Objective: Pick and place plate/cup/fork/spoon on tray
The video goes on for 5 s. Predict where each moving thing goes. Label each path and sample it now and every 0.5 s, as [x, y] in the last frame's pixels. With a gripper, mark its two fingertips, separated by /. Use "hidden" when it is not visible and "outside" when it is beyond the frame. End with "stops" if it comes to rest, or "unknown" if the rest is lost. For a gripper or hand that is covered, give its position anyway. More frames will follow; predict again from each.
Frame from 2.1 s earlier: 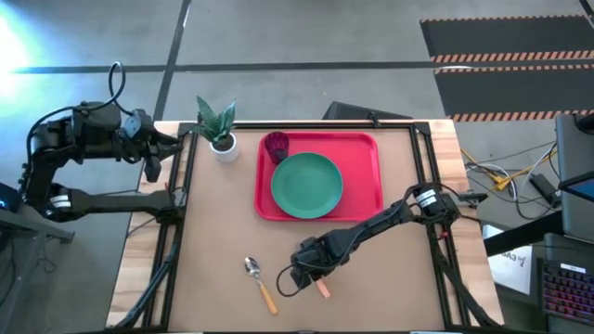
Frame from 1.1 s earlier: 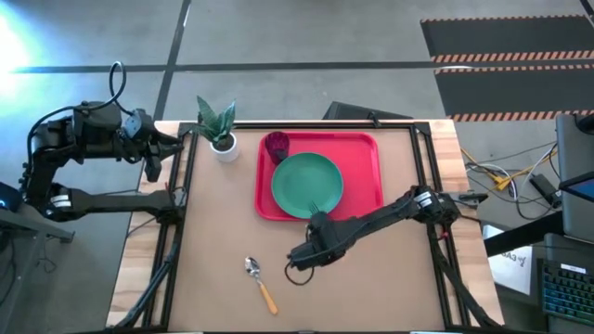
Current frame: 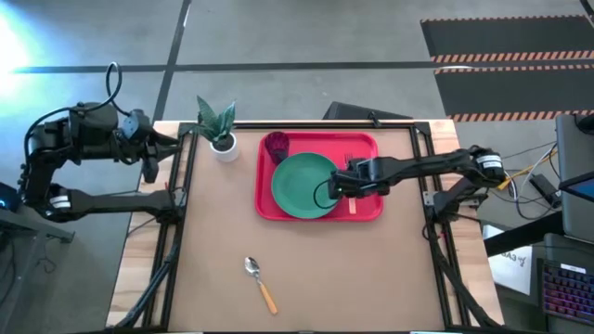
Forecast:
fork with pink handle: [351, 184] [363, 186] stops
robot's left gripper: [186, 142]/[187, 146] [183, 142]/[185, 147] [182, 142]/[184, 147] [182, 142]/[184, 147] [182, 142]/[184, 147] [179, 147]/[181, 152] [183, 179]/[183, 179] [197, 194]/[197, 194] [219, 216]/[219, 216] [221, 263]/[221, 263] [237, 275]/[237, 275]
robot's right gripper: [347, 189]/[348, 189] [358, 192]/[359, 192] [357, 189]/[359, 189] [359, 191]/[360, 191] [357, 190]/[360, 190] [357, 183]/[361, 183] [356, 148]/[356, 148] [354, 137]/[354, 137] [354, 135]/[355, 135] [353, 138]/[353, 138] [351, 141]/[351, 141]

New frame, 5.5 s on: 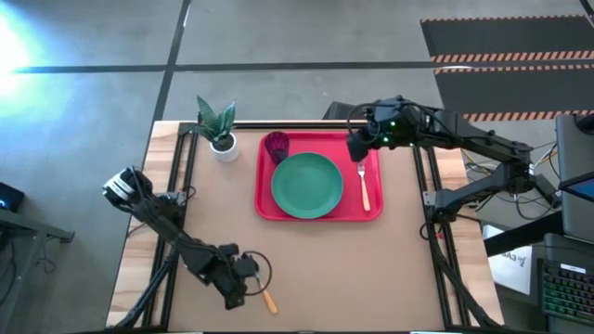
spoon with orange handle: [262, 286] [272, 274] [283, 262] [287, 257] stops
robot's left gripper: [246, 285]/[246, 285] [258, 288]/[258, 288] [287, 269]/[287, 269] [287, 262]/[287, 262] [260, 229]/[260, 229] [241, 217]/[241, 217] [239, 213]/[239, 213] [237, 213]/[237, 213] [227, 207]/[227, 207] [222, 203]/[222, 203] [222, 204]/[222, 204]
robot's right gripper: [352, 133]/[352, 133] [353, 130]/[353, 130] [352, 131]/[352, 131] [346, 144]/[346, 144] [308, 192]/[308, 192] [302, 229]/[303, 227] [299, 255]/[300, 250] [300, 249]/[300, 242] [290, 250]/[290, 244] [288, 258]/[288, 252] [289, 255]/[288, 249]

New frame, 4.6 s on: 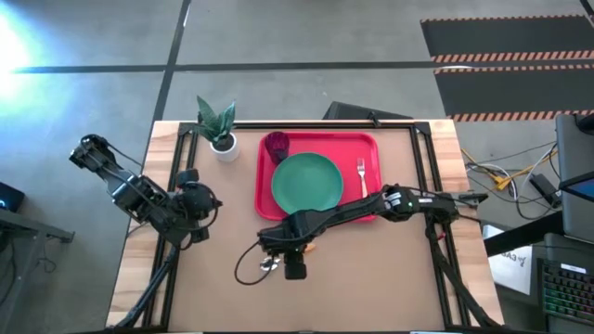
spoon with orange handle: [287, 257] [287, 257] [287, 257] [287, 257] [287, 256] [286, 254] [286, 251] [283, 245] [328, 185] [339, 175] [349, 169]
robot's right gripper: [288, 258]/[288, 252] [289, 254]/[288, 248] [287, 257]/[285, 246] [286, 258]/[285, 249] [292, 265]/[290, 255] [295, 268]/[293, 258] [296, 263]/[296, 261] [282, 249]/[283, 248] [323, 176]/[324, 175] [340, 172]/[341, 172] [349, 167]/[350, 166]

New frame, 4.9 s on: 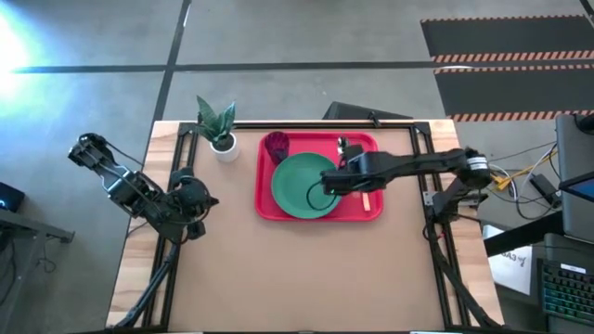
spoon with orange handle: [349, 167] [351, 178] [353, 189] stops
robot's left gripper: [218, 201]/[218, 201] [218, 201]/[218, 201] [219, 201]/[219, 201] [219, 201]/[219, 201] [219, 201]/[219, 201] [219, 201]/[219, 201] [219, 201]/[219, 201] [218, 199]/[218, 199] [216, 190]/[216, 190] [210, 185]/[210, 185] [201, 176]/[201, 176]
robot's right gripper: [349, 167]/[351, 167] [356, 178]/[357, 178] [349, 190]/[350, 190] [345, 194]/[346, 194] [344, 186]/[346, 186] [346, 187]/[348, 187] [343, 187]/[348, 187] [338, 178]/[342, 178] [345, 146]/[347, 144] [362, 200]/[360, 195] [375, 200]/[373, 196]

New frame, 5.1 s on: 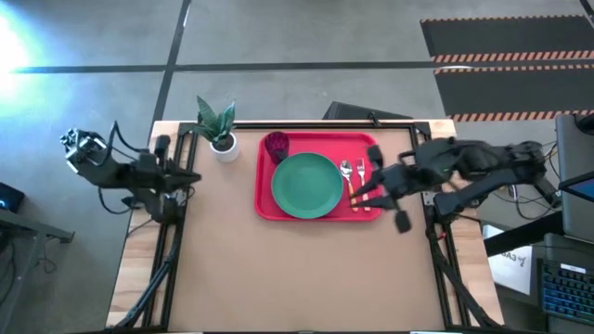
robot's left gripper: [203, 177]/[203, 177] [205, 177]/[205, 177] [197, 170]/[197, 170] [192, 167]/[192, 167] [193, 168]/[193, 168] [194, 169]/[194, 169] [197, 171]/[197, 171] [198, 172]/[198, 172] stops
robot's right gripper: [365, 199]/[363, 194] [345, 160]/[346, 156] [361, 116]/[363, 112] [345, 108]/[347, 105] [359, 103]/[360, 102] [358, 99]/[358, 99] [343, 108]/[343, 108] [331, 112]/[331, 112] [327, 127]/[327, 127] stops

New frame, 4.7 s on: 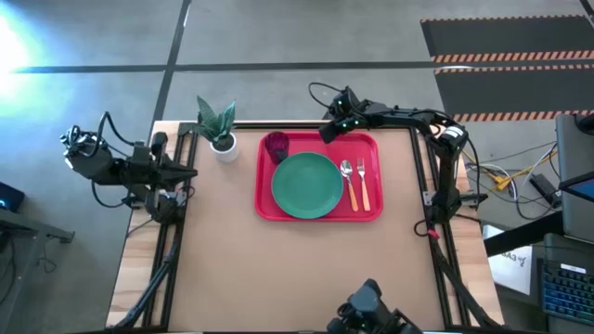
fork with pink handle: [364, 185] [364, 185] [363, 183] [362, 182] [361, 181] [360, 183] [357, 194] [354, 204] [351, 214] [350, 223] [350, 228]
spoon with orange handle: [350, 186] [350, 186] [349, 185] [349, 184] [348, 183] [347, 185] [344, 196] [340, 206] [337, 216] [336, 224] [336, 228]
red tray: [318, 176] [318, 176] [318, 176] [317, 176] [316, 174] [316, 177] [311, 187] [307, 198] [304, 206] [302, 213] [302, 217]
green plate: [307, 186] [307, 186] [307, 185] [306, 184] [305, 184] [305, 186] [300, 197] [296, 208] [292, 217] [290, 224] [290, 226]
purple cup: [277, 148] [277, 148] [275, 148] [275, 147] [274, 147] [273, 149] [268, 159] [263, 169] [259, 176] [259, 181] [260, 183]
robot's right gripper: [326, 126]/[326, 126] [329, 137]/[329, 137] [318, 123]/[318, 123] [320, 131]/[320, 131] [315, 118]/[315, 118] [318, 127]/[318, 127] [315, 134]/[315, 134] [306, 147]/[306, 147] [304, 157]/[304, 157] [306, 163]/[306, 163] [317, 154]/[317, 154]

